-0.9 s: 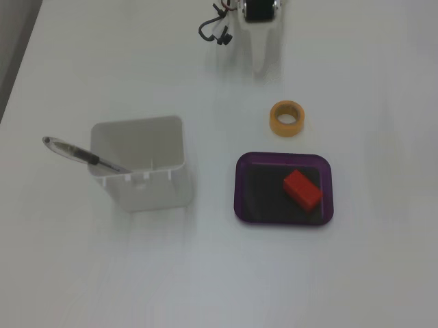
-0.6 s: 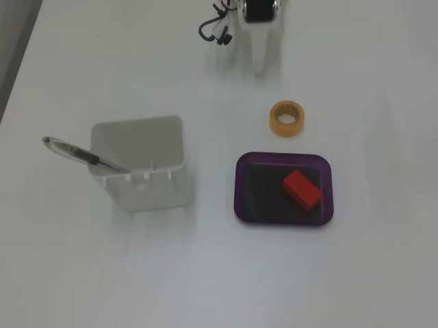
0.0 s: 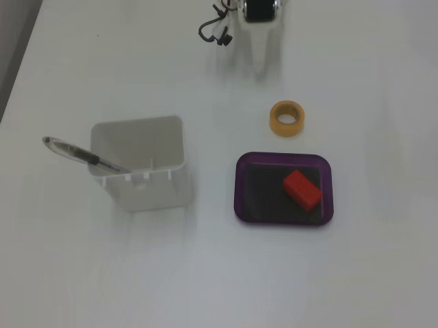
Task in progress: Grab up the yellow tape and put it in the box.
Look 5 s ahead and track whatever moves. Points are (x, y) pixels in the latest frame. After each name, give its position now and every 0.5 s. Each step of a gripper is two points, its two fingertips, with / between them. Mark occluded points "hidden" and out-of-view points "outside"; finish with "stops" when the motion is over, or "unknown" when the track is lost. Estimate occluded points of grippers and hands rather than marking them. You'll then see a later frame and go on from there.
yellow tape roll: (287, 118) (287, 118) (287, 118) (287, 118) (283, 116) (280, 109) (284, 110) (274, 162) (269, 170) (264, 178) (261, 182)
gripper: (257, 68)/(257, 68) (257, 55)/(259, 58) (289, 79)/(294, 86) (287, 102)/(295, 113) (275, 104)/(281, 116) (273, 102)/(274, 102) (285, 96)/(285, 96) (259, 167)/(259, 167) (251, 179)/(251, 179) (258, 167)/(258, 169) (267, 118)/(272, 129)

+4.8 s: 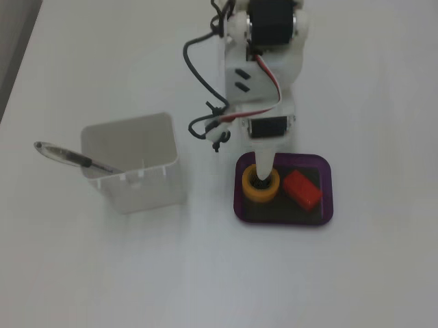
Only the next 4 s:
gripper: (262, 158)/(266, 170) (264, 7)/(269, 8) (257, 23)/(261, 26) (243, 71)/(244, 74) (245, 73)/(243, 77) (245, 73)/(245, 73) stops

